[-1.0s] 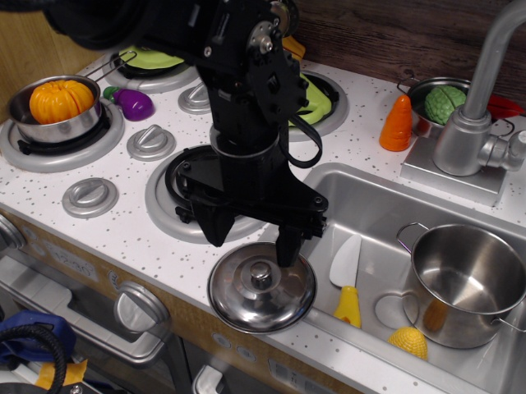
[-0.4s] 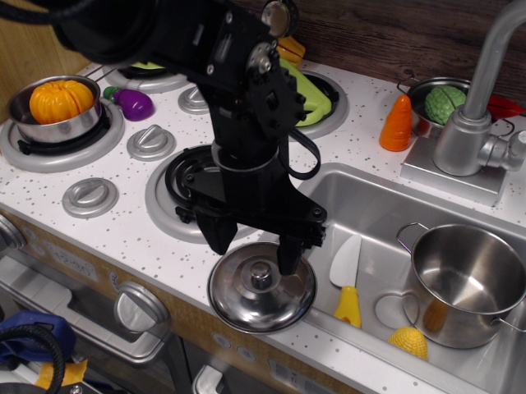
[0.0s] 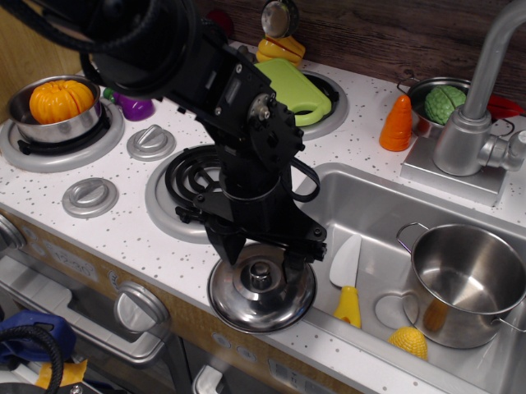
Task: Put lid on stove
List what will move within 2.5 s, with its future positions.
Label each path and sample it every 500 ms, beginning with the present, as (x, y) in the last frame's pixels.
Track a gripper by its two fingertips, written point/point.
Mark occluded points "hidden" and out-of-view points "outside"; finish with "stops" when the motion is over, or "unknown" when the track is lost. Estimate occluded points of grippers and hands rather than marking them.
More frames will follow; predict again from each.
round steel lid: (262, 287) (262, 287) (264, 288) (261, 289) (240, 255) (219, 197)
black robot gripper: (231, 264)/(291, 283) (234, 270)/(289, 287) (247, 284)/(278, 291) (250, 290)/(268, 291) (229, 256)/(247, 258) (206, 195)/(224, 198)

